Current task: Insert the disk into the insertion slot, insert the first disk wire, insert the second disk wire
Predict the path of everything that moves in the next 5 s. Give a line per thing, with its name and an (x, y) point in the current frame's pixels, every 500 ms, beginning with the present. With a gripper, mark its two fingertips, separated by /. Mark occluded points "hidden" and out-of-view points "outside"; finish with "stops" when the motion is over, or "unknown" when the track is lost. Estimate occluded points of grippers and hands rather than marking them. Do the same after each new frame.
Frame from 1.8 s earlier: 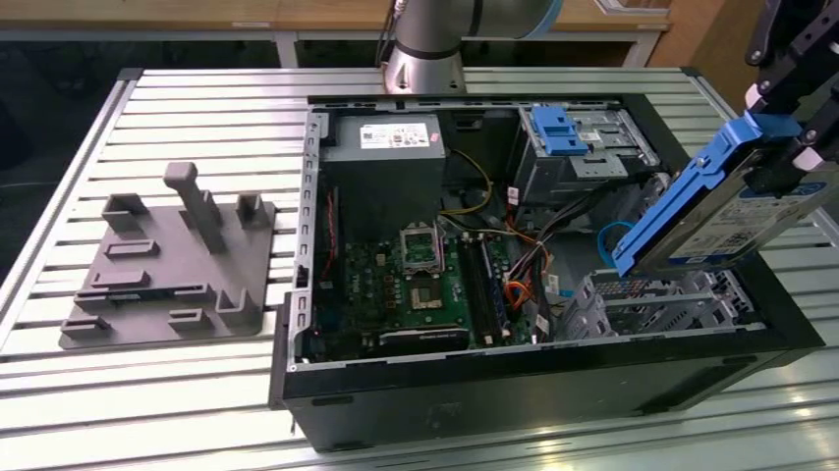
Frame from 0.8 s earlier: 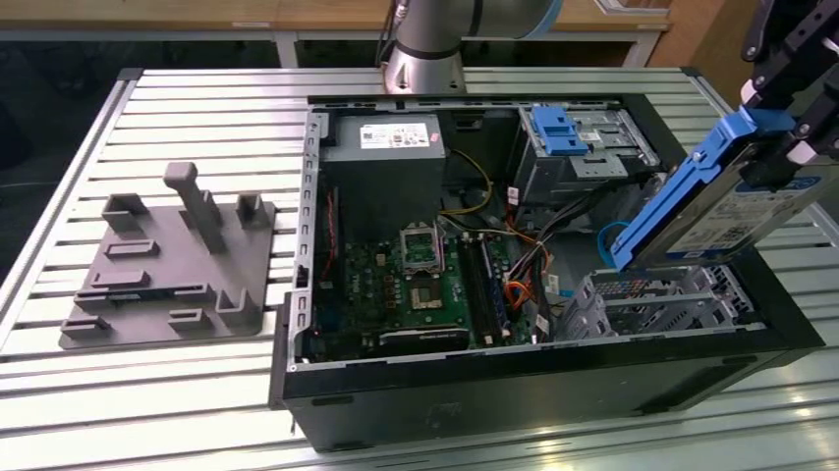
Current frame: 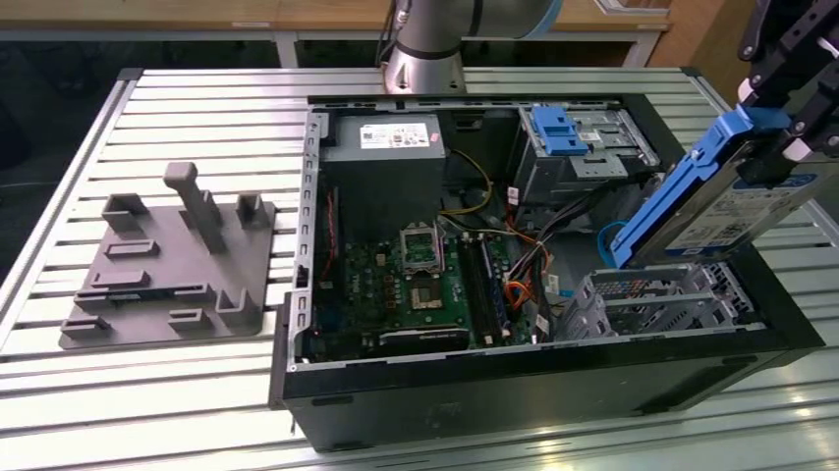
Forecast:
hard disk in blue caddy: (733, 191) (731, 192) (729, 193) (727, 194) (726, 196) (725, 198) (724, 200) (723, 201) stops
gripper: (723, 141)/(745, 172) (719, 140)/(741, 170) (717, 143)/(738, 173) (714, 146)/(736, 176) (713, 149)/(734, 178) (711, 151)/(732, 181) (709, 154)/(730, 184) (708, 156)/(728, 186) (707, 158)/(727, 188) stops

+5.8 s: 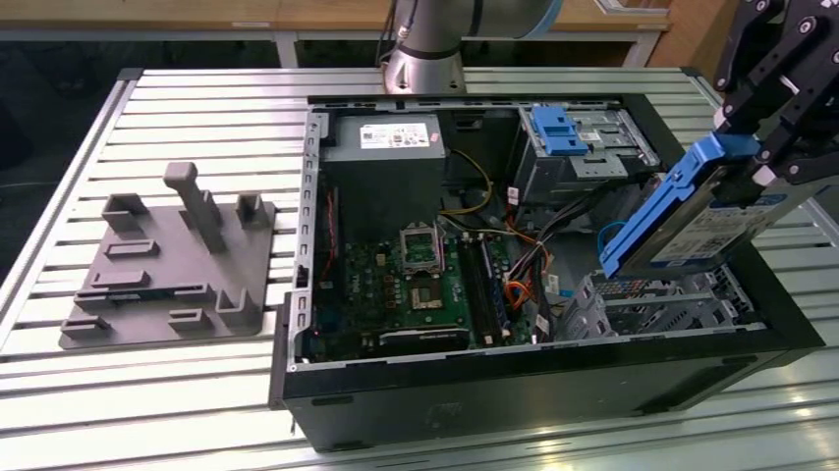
hard disk in blue caddy: (718, 208) (718, 209) (717, 211) (716, 212) (716, 213) (716, 216) (715, 218) (715, 220) (713, 223) stops
gripper: (702, 165)/(722, 195) (701, 167)/(720, 196) (700, 168)/(719, 198) (699, 170)/(718, 200) (699, 172)/(718, 202) (699, 176)/(719, 206) (699, 179)/(718, 209) (698, 181)/(717, 212) (696, 183)/(715, 213) stops

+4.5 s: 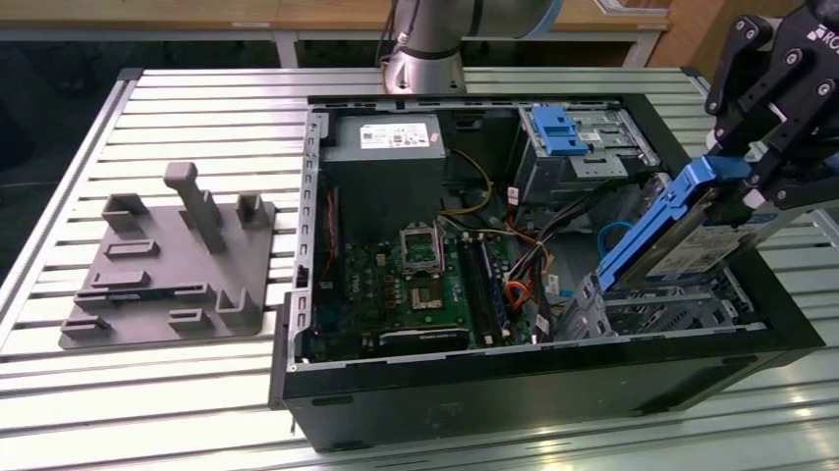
hard disk in blue caddy: (712, 225) (709, 227) (707, 229) (706, 230) (704, 231) (706, 230) (706, 230) (705, 232) (702, 236) (699, 239) (696, 243)
gripper: (695, 186)/(714, 216) (693, 189)/(711, 219) (691, 192)/(709, 222) (688, 195)/(706, 225) (687, 196)/(705, 226) (687, 193)/(705, 223) (685, 192)/(703, 222) (685, 195)/(703, 225) (683, 199)/(701, 229) (681, 203)/(698, 233) (678, 208)/(695, 237)

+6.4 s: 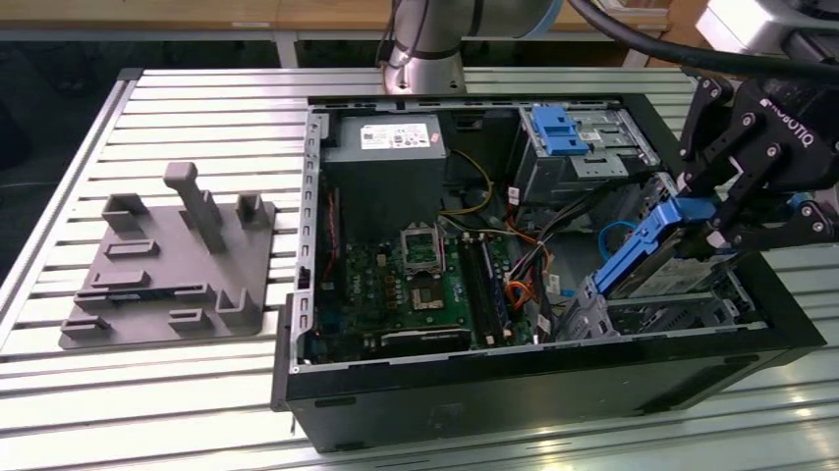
hard disk in blue caddy: (687, 254) (649, 291) (627, 314) stops
gripper: (668, 223)/(683, 253) (665, 226)/(681, 256) (662, 218)/(687, 264) (662, 216)/(688, 266) (661, 216)/(688, 266) (661, 216)/(688, 266) (661, 216)/(687, 266) (661, 217)/(688, 267) (664, 224)/(694, 273) (672, 229)/(704, 277) (678, 229)/(708, 276)

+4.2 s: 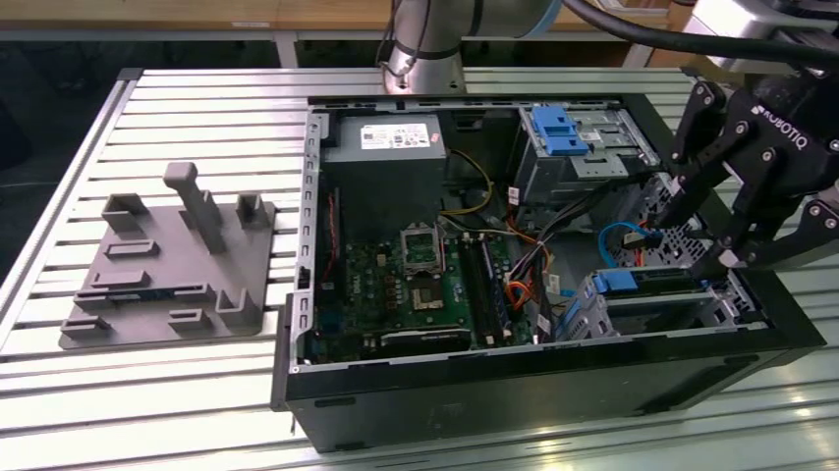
gripper: (666, 228)/(697, 276) (676, 229)/(707, 277) (678, 228)/(707, 275) (671, 215)/(698, 260) (665, 206)/(692, 247) (659, 195)/(685, 232) (656, 187)/(682, 221) (660, 186)/(686, 218) (666, 187)/(693, 218) (670, 188)/(699, 217) (671, 189)/(701, 214)

